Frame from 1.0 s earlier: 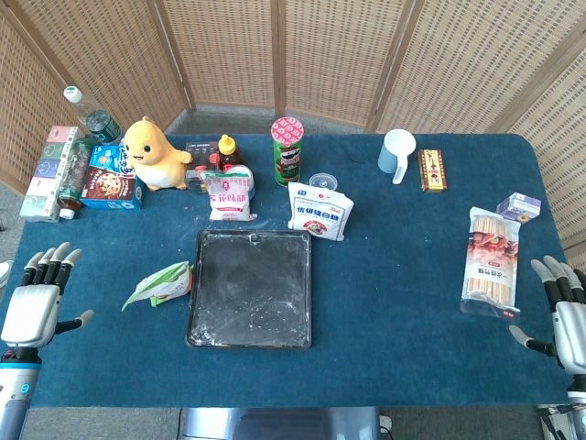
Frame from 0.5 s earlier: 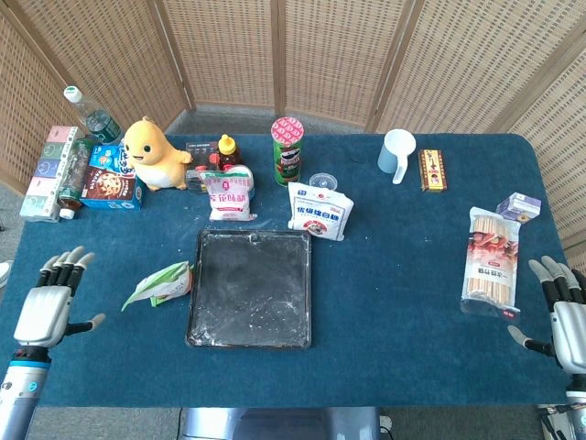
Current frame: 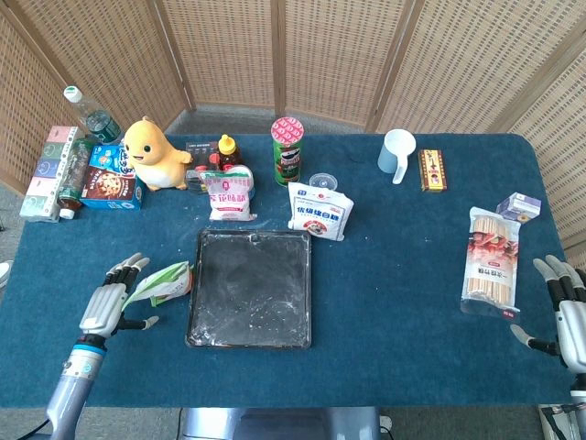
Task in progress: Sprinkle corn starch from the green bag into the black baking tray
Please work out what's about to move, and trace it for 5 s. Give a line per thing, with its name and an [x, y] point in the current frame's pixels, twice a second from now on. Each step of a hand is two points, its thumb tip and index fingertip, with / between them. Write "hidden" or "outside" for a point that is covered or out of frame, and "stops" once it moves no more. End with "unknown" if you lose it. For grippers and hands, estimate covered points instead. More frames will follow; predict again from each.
green and white corn starch bag: [165, 284] [168, 284] [169, 278] [168, 273] [176, 269] [190, 269] [197, 269] [199, 269] [190, 267] [171, 263] [180, 280]
left robot hand: [157, 318]/[148, 259] [169, 307]/[161, 254] [167, 291]/[171, 263] [163, 290]/[163, 261] [154, 283]/[161, 256] [159, 272]/[172, 246] [171, 272]/[189, 247] [179, 275]/[194, 250] [165, 272]/[177, 248] [158, 275]/[156, 245] [162, 295]/[158, 241]

